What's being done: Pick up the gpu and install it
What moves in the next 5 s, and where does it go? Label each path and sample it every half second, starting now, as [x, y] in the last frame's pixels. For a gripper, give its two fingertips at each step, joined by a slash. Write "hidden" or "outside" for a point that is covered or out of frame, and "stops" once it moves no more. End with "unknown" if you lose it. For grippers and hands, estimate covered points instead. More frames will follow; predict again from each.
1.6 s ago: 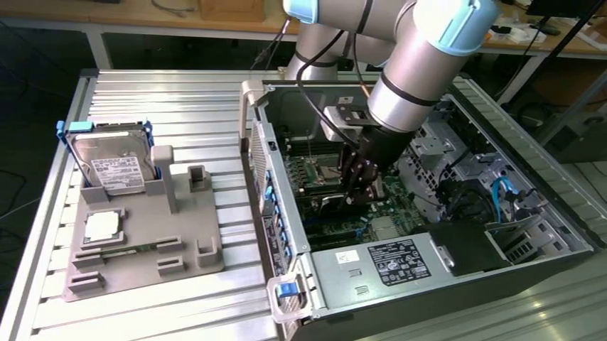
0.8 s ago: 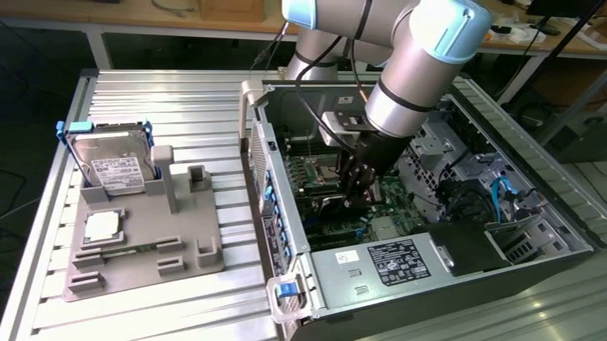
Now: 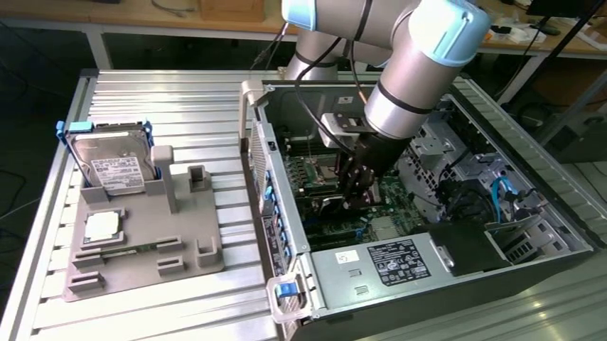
gripper: [337, 201]/[340, 209] [336, 199]/[341, 211] [338, 197]/[342, 209] [339, 193]/[344, 205] [341, 189]/[346, 201] [342, 187]/[347, 199] [344, 192]/[345, 193] [345, 192]/[345, 193] [345, 192]/[345, 193] [339, 193]/[339, 193] [330, 195]/[330, 195]

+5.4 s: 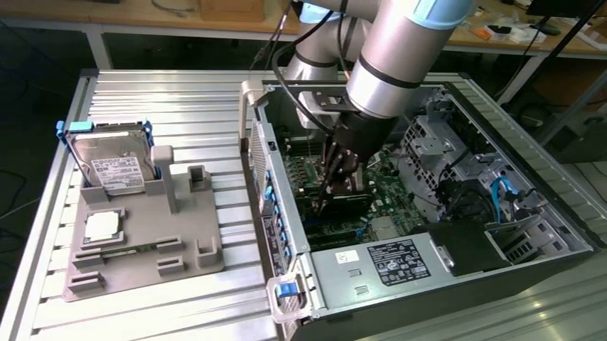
gripper: [325, 195]/[325, 196] [324, 196]/[324, 196] [322, 196]/[322, 197] [322, 197]/[322, 198] [311, 198]/[311, 199] [308, 197]/[308, 198] stops

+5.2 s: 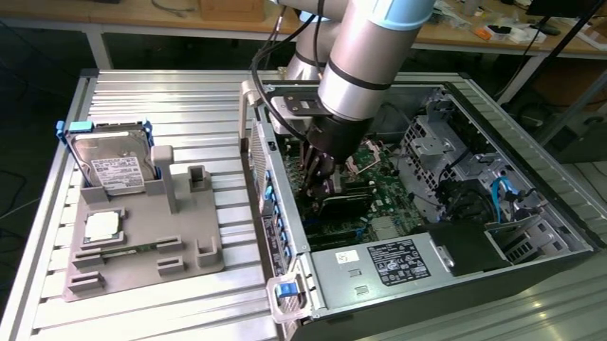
gripper: [305, 201]/[305, 201] [305, 201]/[305, 201] [308, 191]/[308, 192] [283, 182]/[283, 182] [283, 184]/[283, 184] [284, 185]/[284, 186] [284, 187]/[284, 187] [285, 189]/[285, 189] [288, 189]/[288, 189] stops

